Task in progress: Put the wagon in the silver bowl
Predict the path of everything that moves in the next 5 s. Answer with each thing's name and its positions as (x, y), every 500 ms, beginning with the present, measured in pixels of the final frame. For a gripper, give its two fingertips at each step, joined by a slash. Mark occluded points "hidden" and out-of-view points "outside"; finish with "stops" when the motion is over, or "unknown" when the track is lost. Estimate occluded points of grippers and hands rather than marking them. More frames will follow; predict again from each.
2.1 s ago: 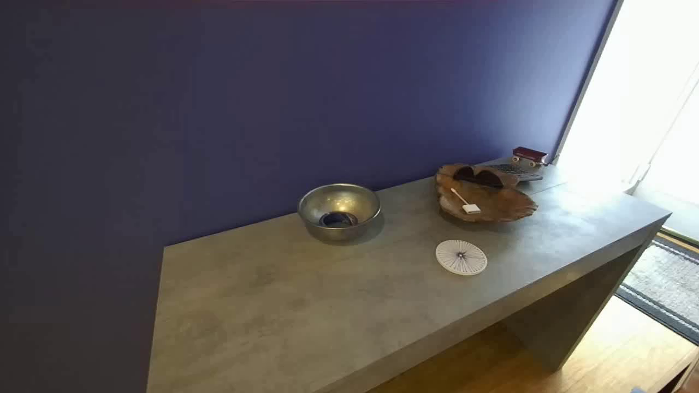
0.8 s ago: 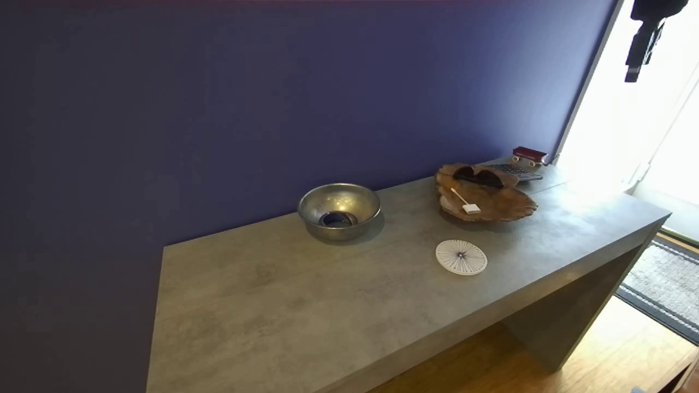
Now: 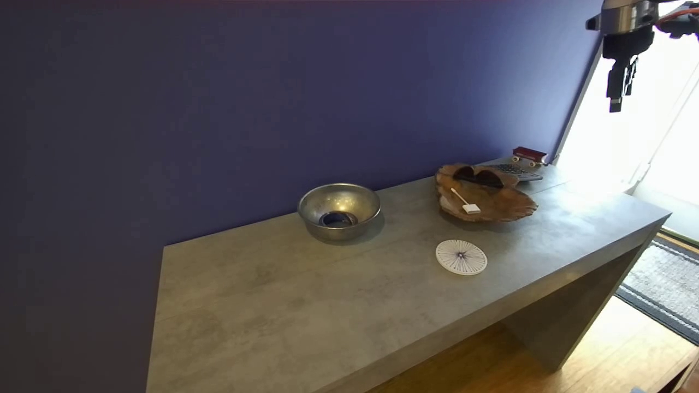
gripper: (624, 95)/(615, 111) (615, 118)/(600, 124) (605, 129)/(590, 130) (577, 135)/(562, 130) (558, 131)/(544, 132) (548, 129)/(535, 132) (532, 136)/(521, 143) (531, 146)/(521, 154) (535, 156)/(524, 164) (530, 156)/(523, 159) (525, 156)/(524, 157)

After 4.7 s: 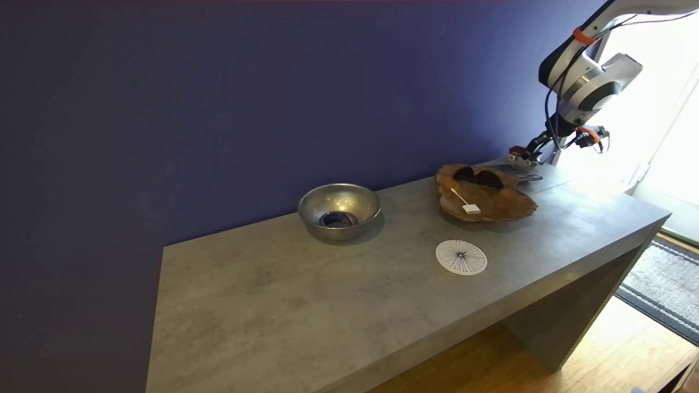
red toy wagon: (524, 155) (535, 144) (548, 132) (577, 114) (588, 116) (571, 118) (543, 110) (529, 106) (498, 119) (437, 145) (392, 165)
gripper: (527, 157)/(523, 159) (526, 156)/(525, 156) (555, 133)/(554, 133) (594, 113)/(595, 112) (608, 117)/(610, 117) (590, 120)/(592, 120) (554, 106)/(556, 107) (553, 106)/(554, 107) (514, 113)/(516, 115) (447, 155)/(449, 156) (382, 170)/(384, 171)

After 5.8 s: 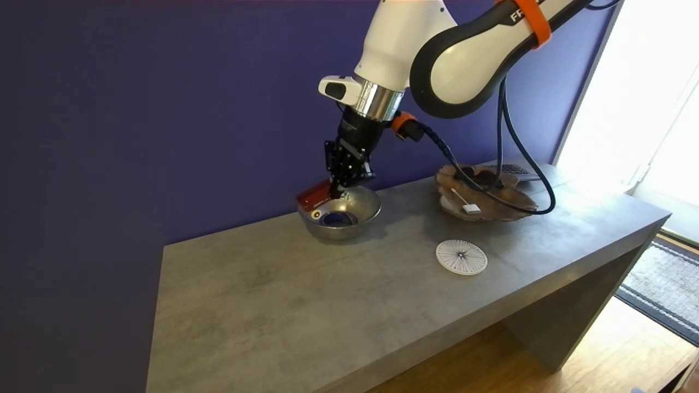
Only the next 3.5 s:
red toy wagon: (320, 196) (330, 194) (339, 191) (348, 189) (340, 195) (333, 202) (339, 207) (348, 216)
gripper: (332, 196)/(334, 197) (344, 192)/(345, 193) (360, 193)/(361, 194) (359, 188)/(360, 189) (359, 200)/(360, 202) (346, 201)/(347, 202) (347, 204)/(351, 209) (342, 172)/(356, 190)

